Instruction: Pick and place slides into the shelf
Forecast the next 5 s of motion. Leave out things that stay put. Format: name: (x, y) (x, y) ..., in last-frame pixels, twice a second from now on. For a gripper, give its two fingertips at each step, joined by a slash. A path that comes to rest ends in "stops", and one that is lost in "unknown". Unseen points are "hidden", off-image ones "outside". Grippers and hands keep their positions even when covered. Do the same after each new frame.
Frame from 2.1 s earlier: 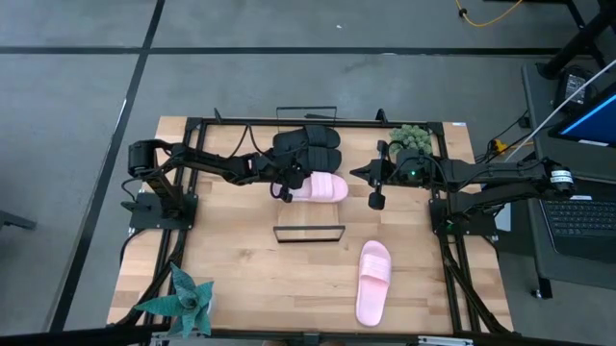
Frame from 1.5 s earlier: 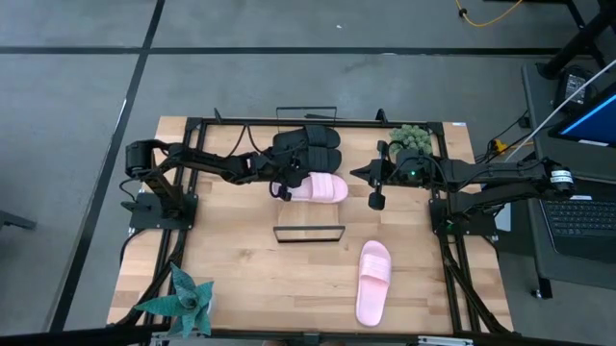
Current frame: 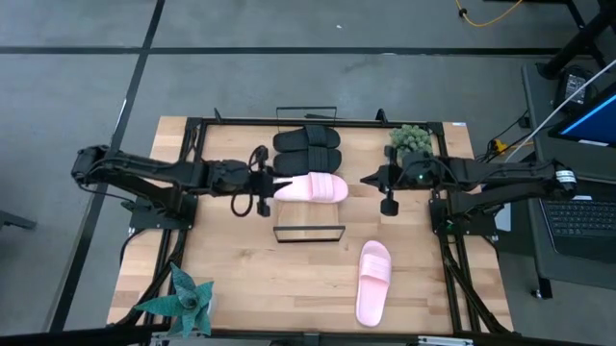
robot's left gripper: (292, 176)/(292, 180) (292, 198)/(292, 198) (286, 223)/(286, 223) (296, 239)/(296, 239) (294, 252)/(294, 252) stops
robot's right gripper: (361, 181)/(361, 181) (366, 193)/(366, 192) (377, 201)/(377, 201) (385, 219)/(385, 219) (384, 234)/(384, 233) (382, 244)/(384, 237) (377, 260)/(380, 250) (376, 271)/(378, 261) (376, 265)/(378, 254) (377, 266)/(378, 256) (376, 270)/(376, 261)

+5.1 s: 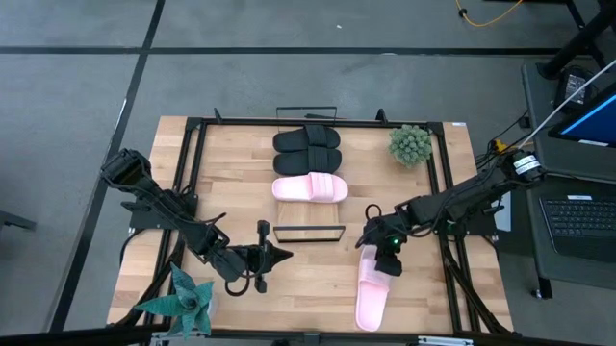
pink slide: (373, 286) (373, 287) (373, 292) (373, 294) (373, 295) (372, 295) (373, 297) (373, 298) (373, 290) (369, 273) (363, 260)
robot's right gripper: (376, 270)/(376, 262) (376, 270)/(377, 262) (376, 277)/(376, 270) (377, 279)/(376, 272) (375, 278)/(375, 271) (374, 279)/(374, 272) (376, 278)/(375, 276) (374, 275)/(374, 275) (374, 270)/(374, 270) (376, 256)/(376, 256) (375, 249)/(375, 249)

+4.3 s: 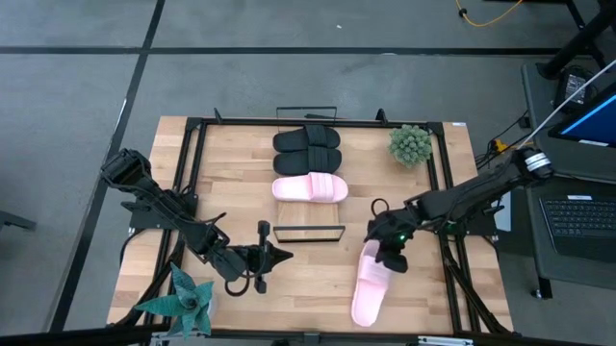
pink slide: (372, 281) (365, 262) (359, 256) (354, 252) (348, 252) (340, 255) (332, 254) (323, 249) (314, 247) (314, 242) (314, 241)
robot's left gripper: (293, 254)/(293, 254) (293, 254)/(293, 254) (295, 252)/(295, 252) (302, 255)/(302, 256) (306, 245)/(304, 253) (306, 245)/(305, 251) (305, 250)/(303, 256) (310, 249)/(308, 254) (302, 259)/(302, 260) (306, 251)/(306, 251) (307, 248)/(307, 249)
robot's right gripper: (377, 261)/(377, 261) (376, 250)/(376, 250) (373, 248)/(373, 248) (371, 248)/(371, 248) (363, 241)/(363, 241) (354, 246)/(354, 246) (356, 252)/(356, 252) (338, 252)/(338, 252) (330, 244)/(330, 244) stops

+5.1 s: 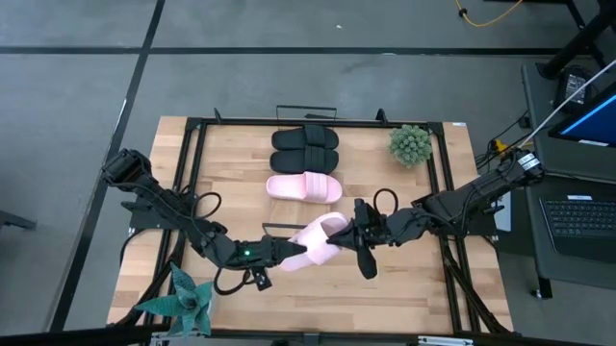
pink slide: (314, 241) (311, 242) (304, 250) (295, 234) (281, 217) (277, 200) (282, 188) (286, 194) (287, 198) (289, 201) (293, 205)
robot's left gripper: (307, 248)/(307, 248) (304, 251)/(304, 251) (294, 255)/(294, 255) (282, 237)/(282, 237) (265, 214)/(265, 214) (274, 191)/(274, 191) (280, 176)/(280, 176) (289, 182)/(289, 182) (292, 190)/(292, 190) (294, 190)/(294, 190) (299, 194)/(299, 194)
robot's right gripper: (328, 241)/(328, 241) (328, 243)/(328, 240) (329, 249)/(328, 238) (337, 237)/(337, 236) (340, 228)/(340, 227) (344, 188)/(344, 188) (354, 178)/(354, 178) (353, 181)/(353, 181) (353, 192)/(353, 191) (352, 196)/(352, 196) (347, 200)/(347, 199)

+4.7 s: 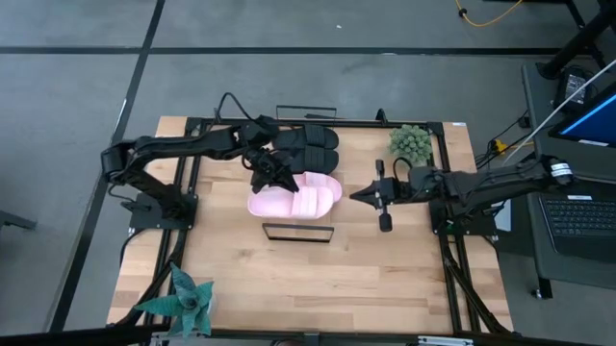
pink slide: (292, 202) (294, 206) (297, 211) (299, 215) (302, 218) (306, 219) stops
robot's left gripper: (296, 191)/(296, 191) (301, 199)/(301, 199) (306, 203)/(306, 203) (308, 206)/(308, 206) (313, 211)/(313, 211) (314, 211)/(314, 211) (316, 212)/(316, 212) (316, 210)/(316, 210) (316, 210)/(315, 210) (319, 204)/(315, 208) (319, 203)/(315, 207)

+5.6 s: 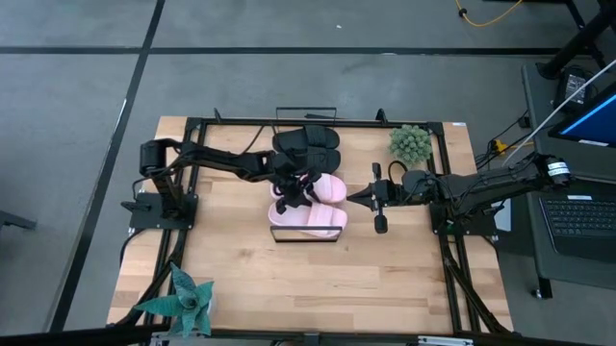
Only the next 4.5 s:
robot's left gripper: (320, 202)/(315, 206) (316, 201)/(311, 205) (312, 202)/(308, 206) (309, 191)/(305, 196) (296, 174)/(294, 179) (278, 173)/(278, 173) (260, 158)/(260, 158) (249, 156)/(249, 156) (253, 179)/(253, 179) (246, 188)/(246, 188)
robot's right gripper: (347, 200)/(347, 199) (347, 200)/(347, 199) (347, 200)/(347, 199) (347, 200)/(347, 199) (347, 199)/(347, 199) (360, 193)/(360, 193) (377, 181)/(377, 180) (378, 185)/(378, 185) (373, 186)/(373, 186) (373, 190)/(373, 190)

